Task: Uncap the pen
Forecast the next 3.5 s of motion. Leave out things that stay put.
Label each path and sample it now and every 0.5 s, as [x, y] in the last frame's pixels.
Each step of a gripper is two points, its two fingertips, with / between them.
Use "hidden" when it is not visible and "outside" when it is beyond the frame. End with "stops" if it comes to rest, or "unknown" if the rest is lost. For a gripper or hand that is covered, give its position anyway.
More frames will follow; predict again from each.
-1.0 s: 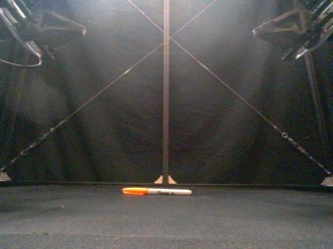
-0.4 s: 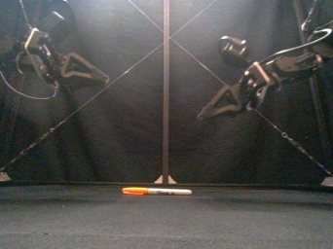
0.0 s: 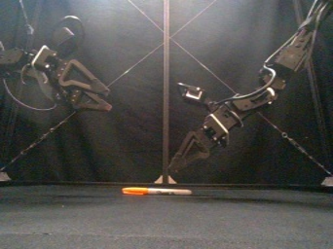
orange pen cap: [135, 191] [136, 191] [138, 159] [138, 140] [138, 121] [119, 126] [113, 121] [115, 119]
white marker pen with orange tip: [161, 192] [163, 191] [164, 160] [165, 143] [166, 126] [185, 128] [193, 122] [193, 122]
robot's left gripper: [105, 102]/[101, 88] [111, 111]/[108, 98] [121, 111]/[116, 101] [133, 122]/[130, 114] [135, 121]/[133, 118] [114, 121]/[111, 118] [117, 117]/[113, 113] [117, 117]/[113, 113]
robot's right gripper: [170, 168]/[173, 169] [179, 185]/[180, 185] [177, 124]/[178, 126] [180, 116]/[180, 118] [185, 119]/[185, 121] [209, 114]/[208, 116] [211, 112]/[210, 114] [211, 111]/[210, 114]

